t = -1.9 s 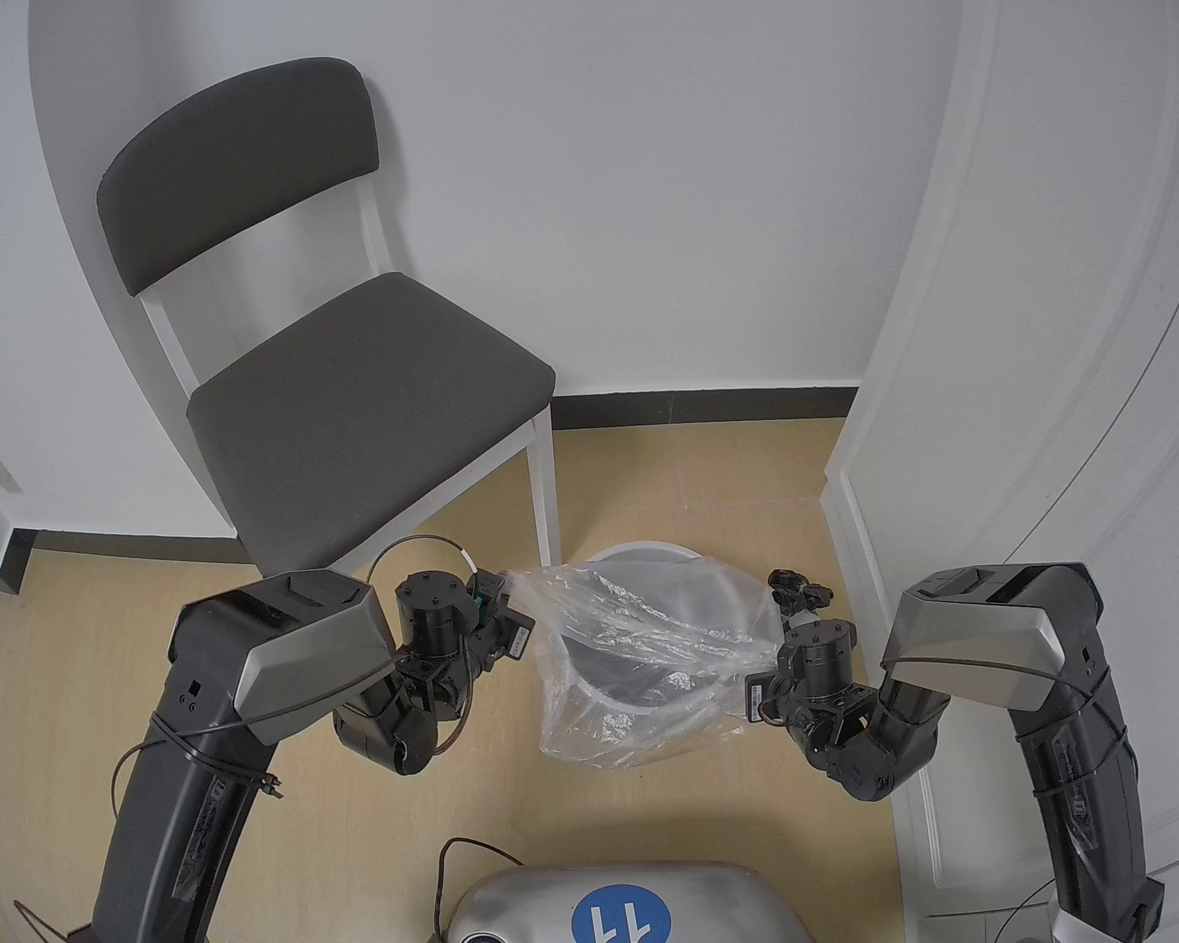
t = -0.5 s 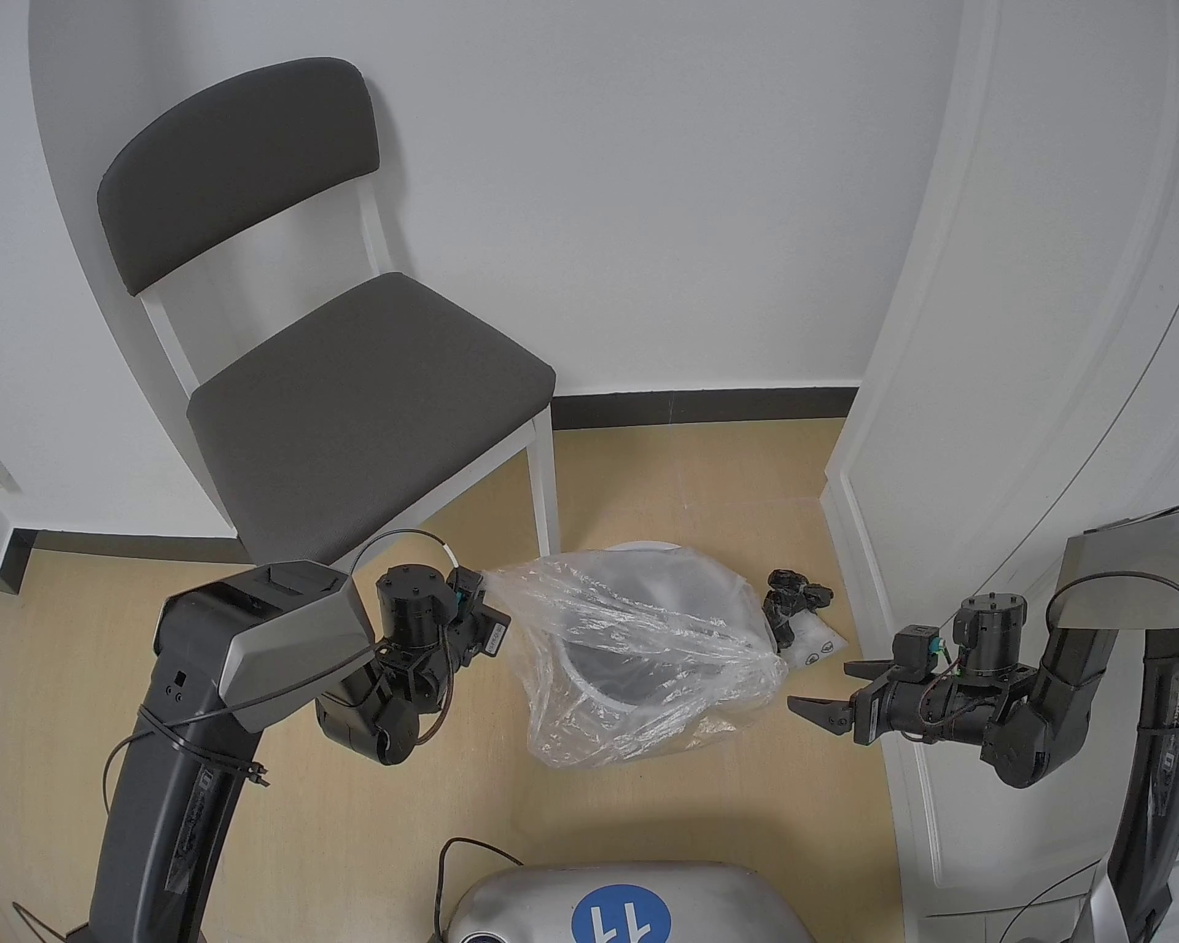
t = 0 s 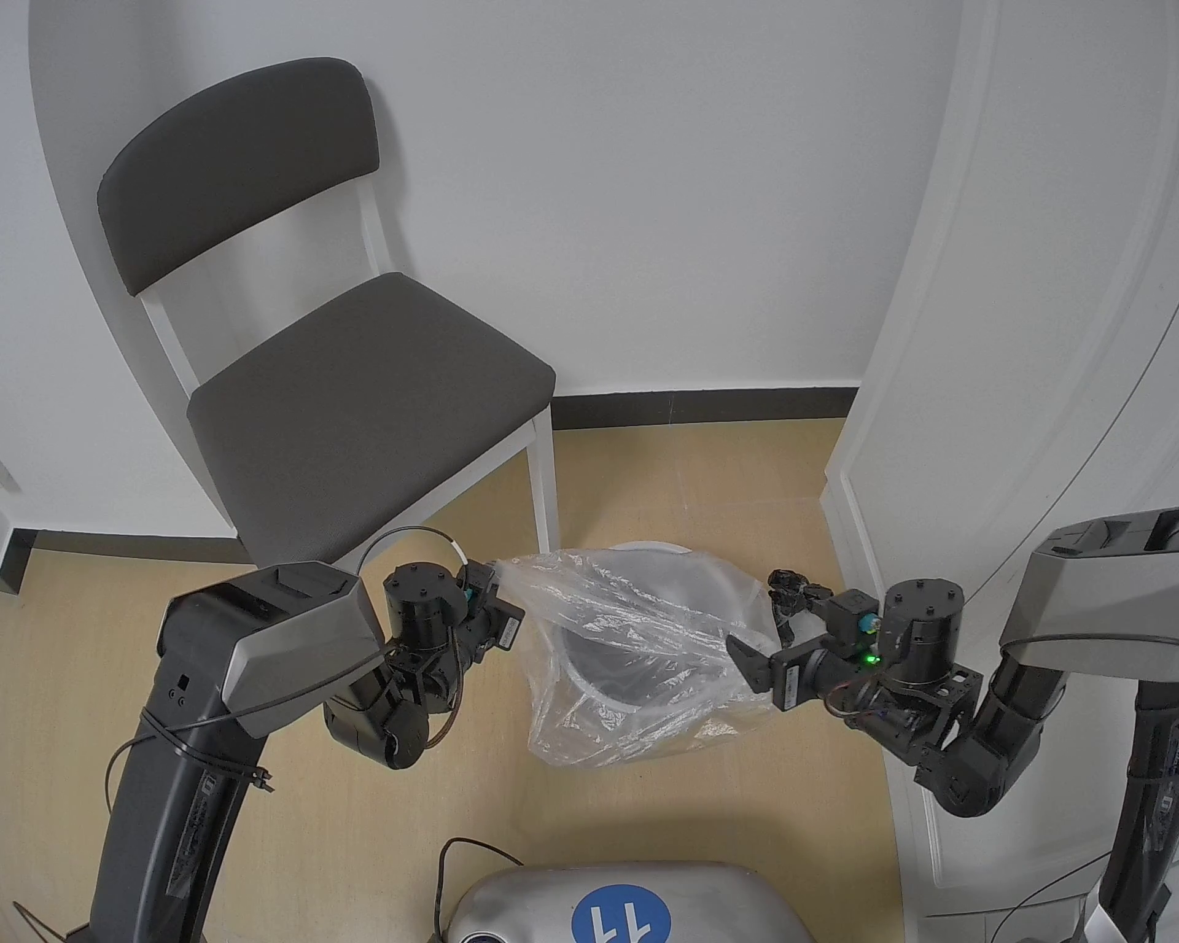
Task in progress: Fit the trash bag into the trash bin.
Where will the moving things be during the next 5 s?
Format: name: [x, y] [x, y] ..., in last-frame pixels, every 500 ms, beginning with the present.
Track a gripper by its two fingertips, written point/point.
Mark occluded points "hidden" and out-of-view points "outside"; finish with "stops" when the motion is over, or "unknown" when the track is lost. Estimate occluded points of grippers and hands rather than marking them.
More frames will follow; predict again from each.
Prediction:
clear plastic trash bag: [639, 652] [632, 646] [628, 642] [625, 639] [623, 638] [627, 628] [634, 611] [641, 595] stops
robot's left gripper: [492, 569]/[496, 571] [484, 552]/[525, 570] [464, 540]/[541, 574] [463, 534]/[541, 568] [462, 531]/[540, 565] [460, 524]/[539, 557] [460, 505]/[539, 534] [469, 507]/[547, 531] [468, 521]/[544, 543] [475, 540]/[550, 542] [468, 528]/[541, 523]
robot's right gripper: [734, 638]/[816, 605] [657, 599]/[737, 533] [614, 695]/[670, 618] [647, 648]/[704, 580] [691, 594]/[701, 584] [726, 514]/[730, 512] [736, 484]/[739, 482] [701, 515]/[770, 485] [714, 548]/[788, 524] [736, 543]/[807, 553] [730, 530]/[794, 553]

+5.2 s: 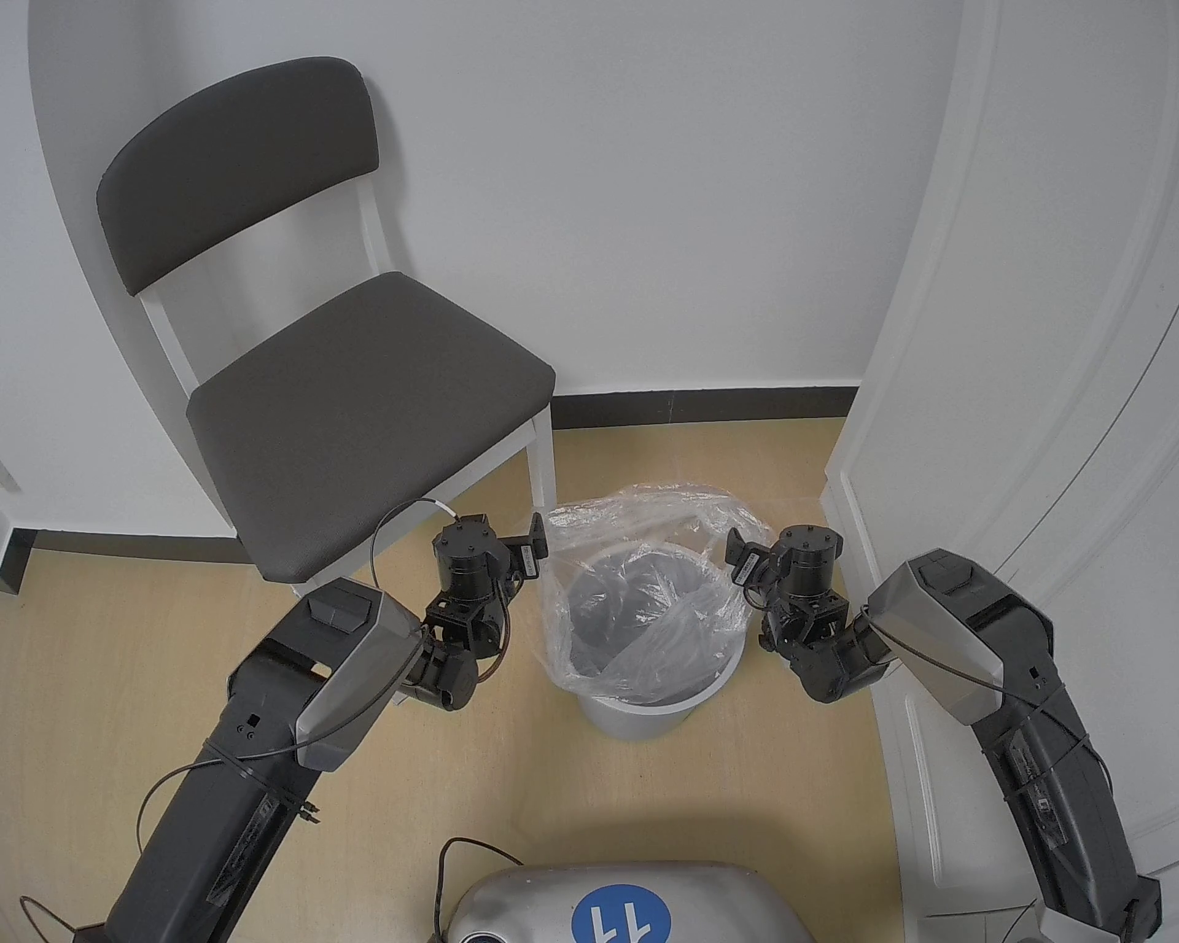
clear plastic trash bag: [648, 593] [647, 602] [646, 606] [646, 605] [643, 614] [639, 627] stops
robot's left gripper: [461, 528]/[534, 520] [463, 551]/[534, 544] [456, 558]/[526, 549] [474, 558]/[543, 551] [460, 587]/[527, 583] [457, 601]/[524, 600] [444, 606]/[514, 607] [445, 606]/[522, 619] [500, 579]/[586, 603] [493, 637]/[574, 666] [499, 729]/[578, 771]
robot's right gripper: [736, 532]/[798, 557] [750, 565]/[812, 587] [747, 548]/[809, 573] [728, 538]/[787, 563] [731, 572]/[792, 593] [741, 612]/[804, 626] [750, 593]/[816, 605] [768, 672]/[838, 651] [777, 624]/[849, 600] [762, 575]/[839, 563] [709, 588]/[788, 567]

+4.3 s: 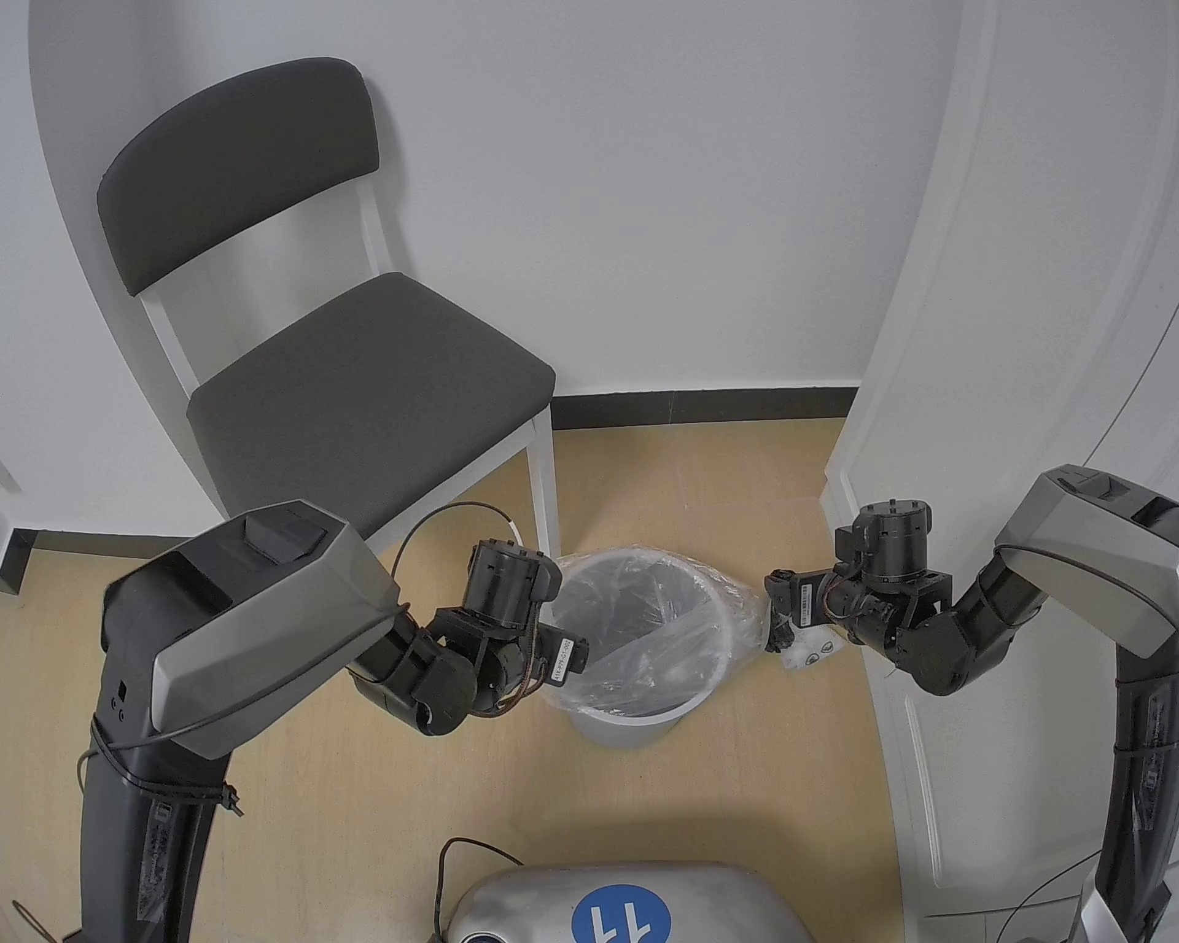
robot's left gripper: [497, 616]/[579, 643] [490, 705]/[570, 742] [503, 747]/[583, 793] [486, 736]/[572, 783] [451, 677]/[541, 714] [510, 624]/[593, 659] [546, 632]/[619, 670] [501, 708]/[570, 754] [509, 740]/[574, 794] [513, 741]/[580, 796] [496, 703]/[568, 756]
robot's right gripper: [771, 579]/[847, 566] [740, 582]/[818, 569] [636, 578]/[717, 549] [642, 637]/[712, 596] [684, 717]/[750, 664] [662, 759]/[728, 698] [646, 792]/[711, 726] [690, 627]/[768, 584] [669, 630]/[745, 601] [693, 701]/[764, 660] [718, 731]/[788, 684]

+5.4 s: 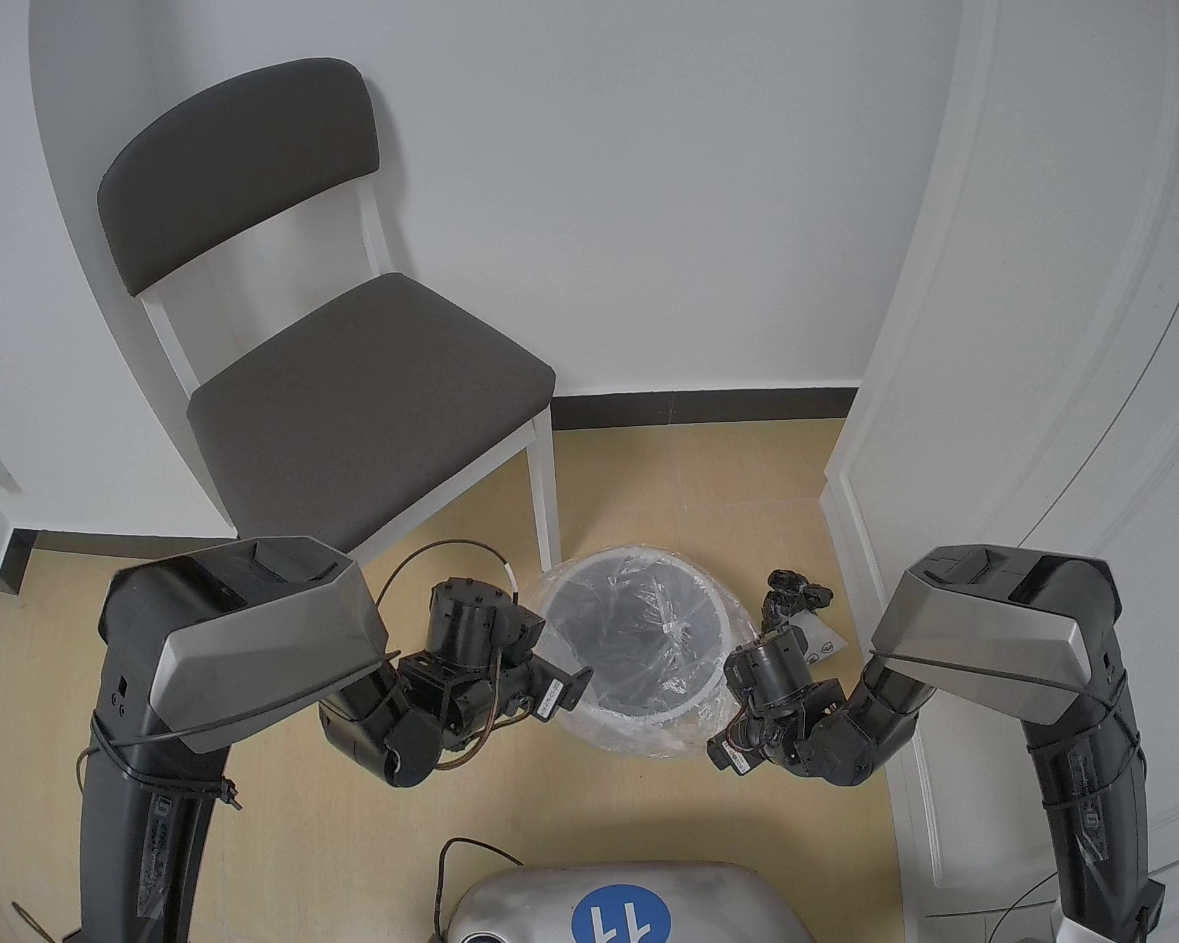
robot's left gripper: [511, 627]/[585, 672] [530, 617]/[596, 663] [470, 627]/[534, 670] [445, 628]/[510, 669] [472, 587]/[533, 625] [478, 629]/[532, 668] [476, 619]/[532, 657] [461, 634]/[520, 673] [453, 622]/[518, 657] stops
robot's right gripper: [717, 739]/[784, 691] [687, 744]/[747, 691] [684, 742]/[742, 689] [684, 736]/[741, 682] [712, 714]/[770, 664] [749, 699]/[801, 648] [766, 705]/[820, 654] [808, 628]/[872, 593] [782, 641]/[847, 624] [755, 653]/[814, 626] [735, 630]/[788, 600]

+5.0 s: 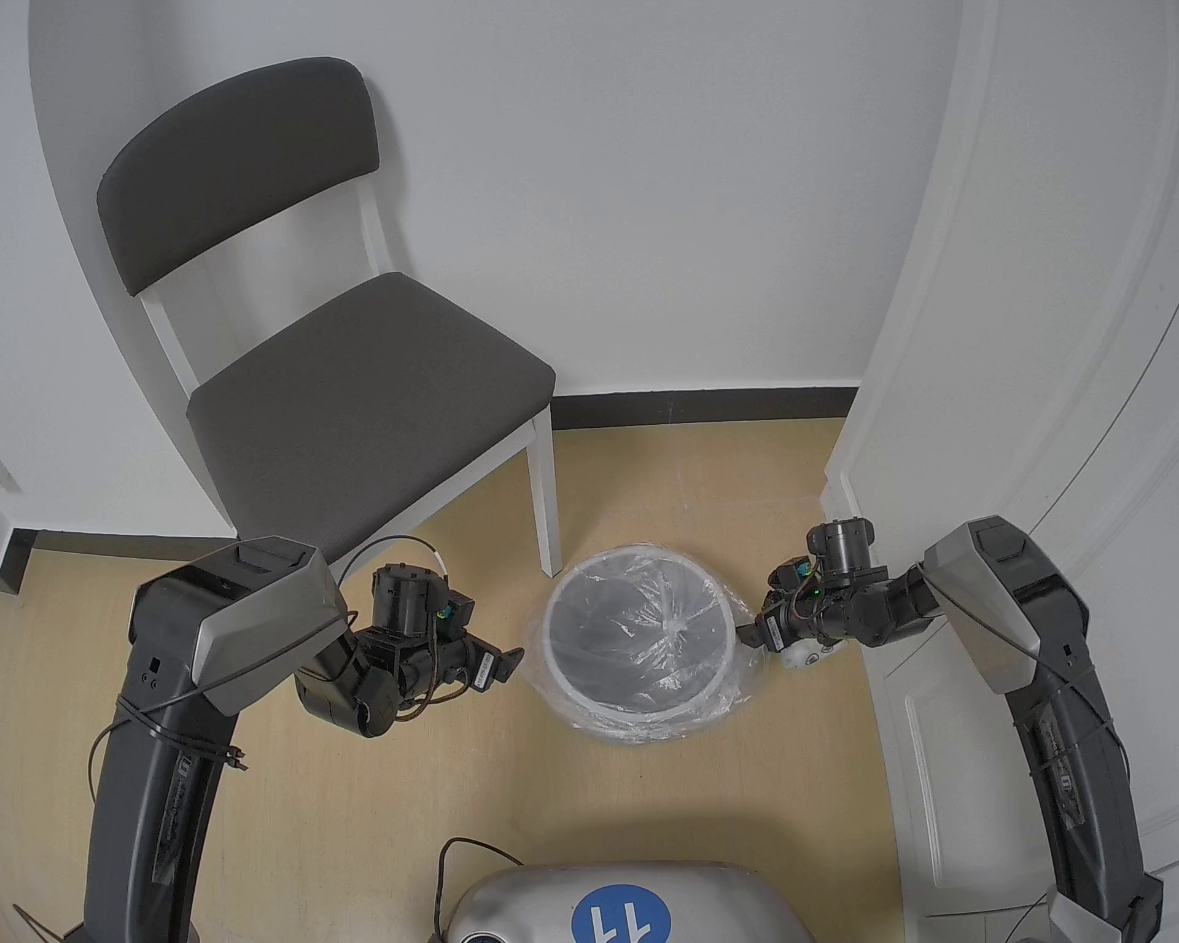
small black and white bundle: [799, 619] [799, 619] [799, 619] [799, 619] [799, 619] [799, 619] [799, 619] [774, 621] [759, 623] stops
robot's right gripper: [735, 630]/[788, 600] [734, 677]/[781, 638] [762, 648]/[809, 604] [712, 620]/[769, 590] [712, 590]/[773, 572] [759, 609]/[821, 587] [766, 608]/[824, 580] [724, 653]/[778, 626] [727, 651]/[783, 625] [756, 636]/[812, 614] [768, 645]/[823, 630]

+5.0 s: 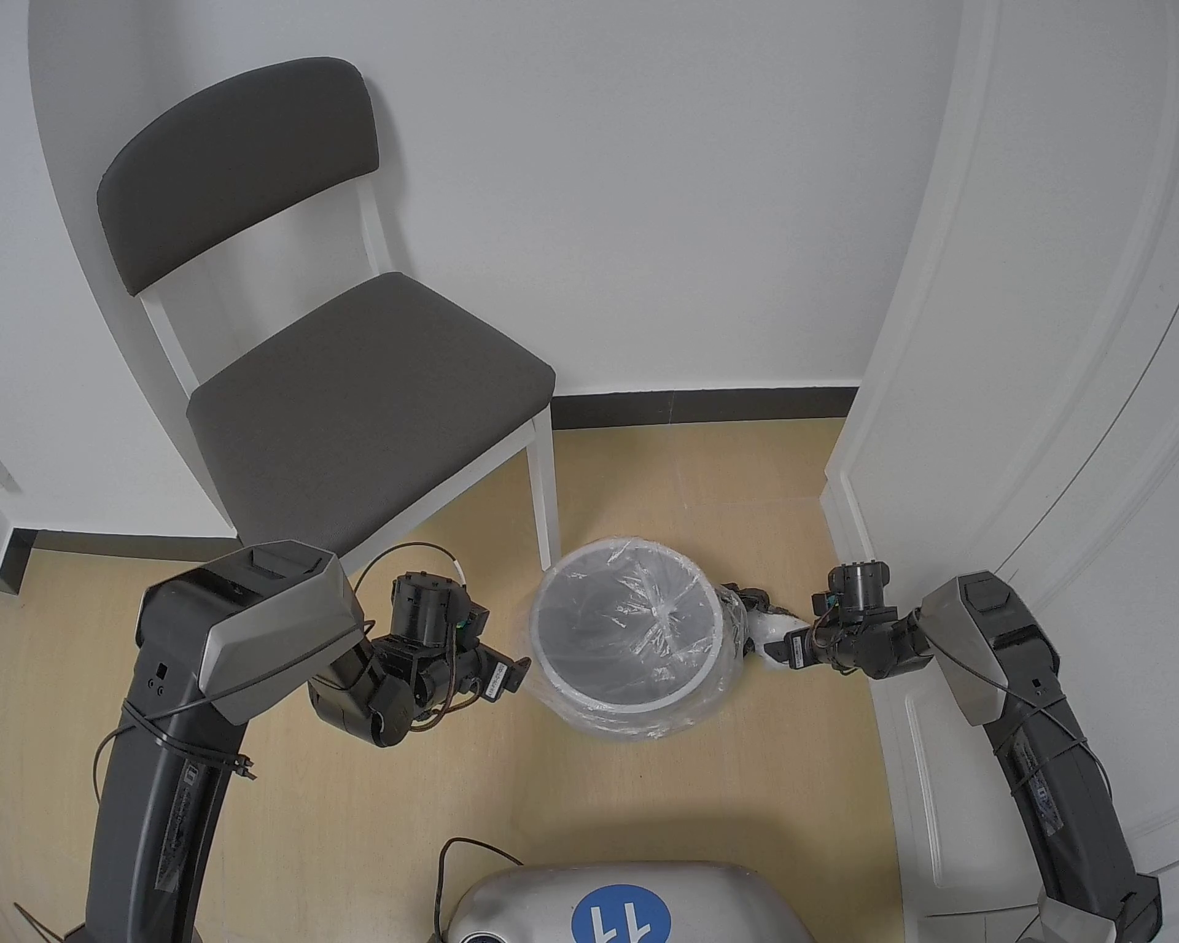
clear plastic trash bag: [632, 639] [631, 639] [638, 662] [656, 693] [661, 704] stops
round light grey trash bin: [626, 634] [626, 634] [641, 655] [659, 681] stops
white chair with grey cushions: [333, 368] [329, 367] [319, 372] [325, 406] [386, 518] [386, 592] [363, 600] stops
robot's left gripper: [457, 627]/[525, 662] [392, 570]/[468, 598] [259, 516]/[346, 536] [182, 424]/[270, 414] [222, 492]/[306, 486] [230, 537]/[303, 528] [227, 518]/[300, 508] [172, 433]/[250, 418] [83, 403]/[161, 379] outside/[34, 486] [39, 777]/[120, 812]
robot's right gripper: [768, 645]/[823, 630] [775, 640]/[831, 626] [775, 636]/[832, 625] [776, 635]/[833, 624] [776, 630]/[833, 620] [776, 627]/[833, 617] [781, 533]/[841, 537] [851, 411]/[920, 427] [1020, 395]/[1087, 421] [1169, 574]/outside [1105, 787]/[1166, 750]

